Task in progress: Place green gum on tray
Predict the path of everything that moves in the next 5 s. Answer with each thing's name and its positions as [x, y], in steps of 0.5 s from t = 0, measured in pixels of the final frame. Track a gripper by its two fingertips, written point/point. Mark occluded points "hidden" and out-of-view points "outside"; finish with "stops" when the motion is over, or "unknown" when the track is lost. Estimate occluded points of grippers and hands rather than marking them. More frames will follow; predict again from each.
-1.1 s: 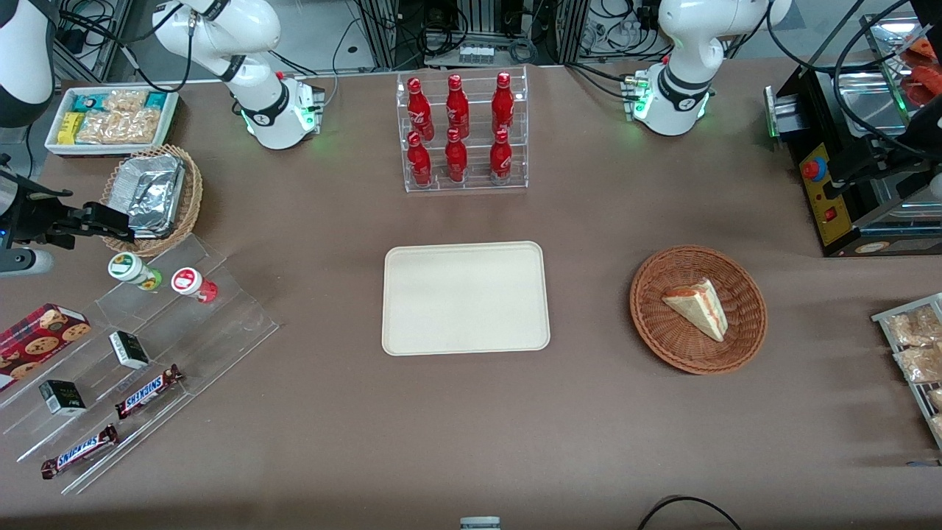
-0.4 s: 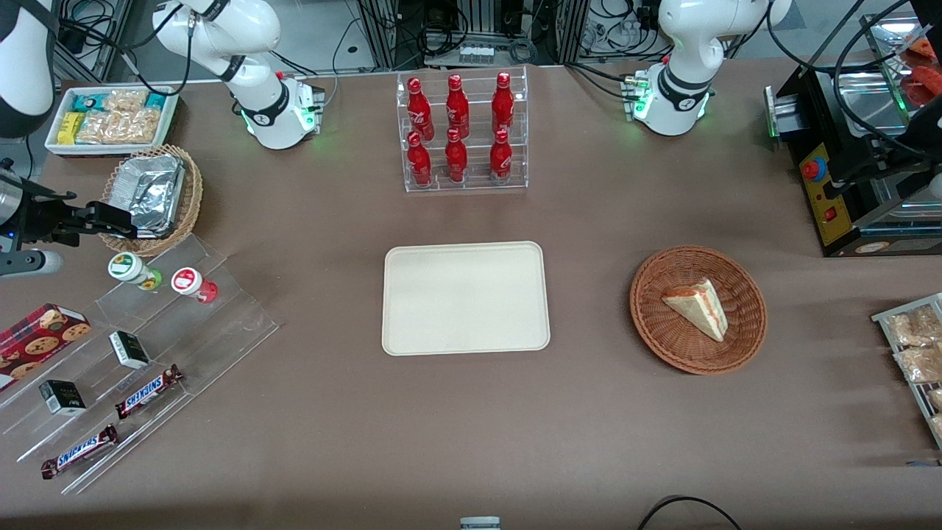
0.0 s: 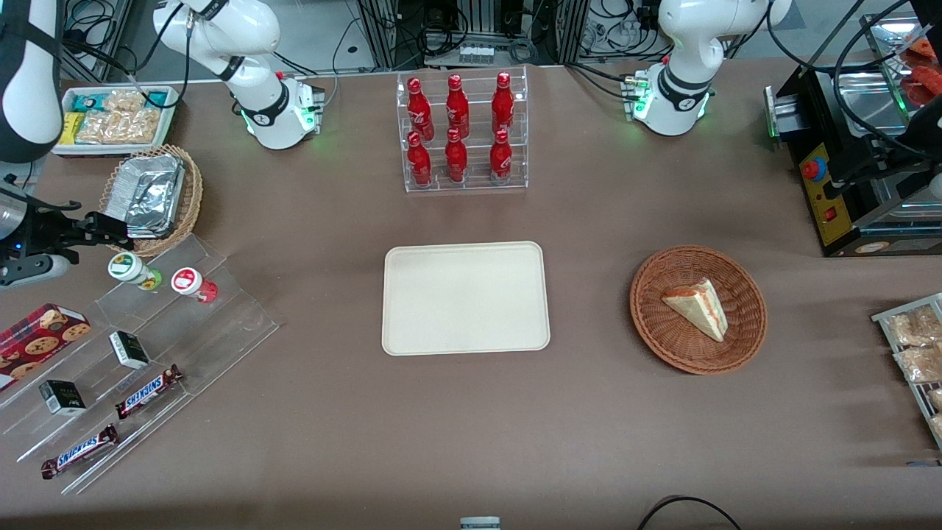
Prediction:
green gum canister: [134, 271] [134, 271] [134, 271] [134, 271] [134, 271] [134, 271] [139, 266] [145, 260] [192, 255] [277, 247] [361, 246]
gripper: [80, 259]/[131, 246] [84, 275]/[130, 253] [95, 276]/[138, 254] [101, 278]/[143, 255] [103, 280]/[145, 257] [114, 279]/[144, 262] [114, 276]/[140, 262] [107, 267]/[133, 250] [171, 259]/[198, 243] [256, 246]/[283, 234] [343, 245]/[369, 237]

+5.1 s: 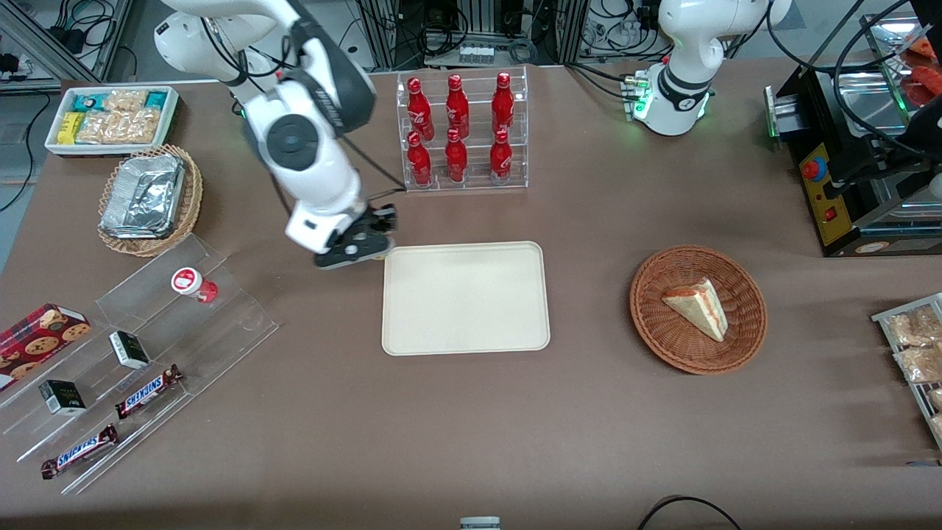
green gum canister: [377, 246] hidden hidden hidden hidden hidden hidden [462, 275] stops
gripper: [359, 244]/[385, 237] [417, 251]/[443, 247] [443, 270]/[467, 266] [454, 272]/[478, 268] [453, 274]/[477, 271] [452, 276]/[477, 273] [444, 279]/[482, 274] [417, 261]/[460, 258] [346, 235]/[395, 229] [225, 228]/[277, 220] [142, 233]/[192, 231]

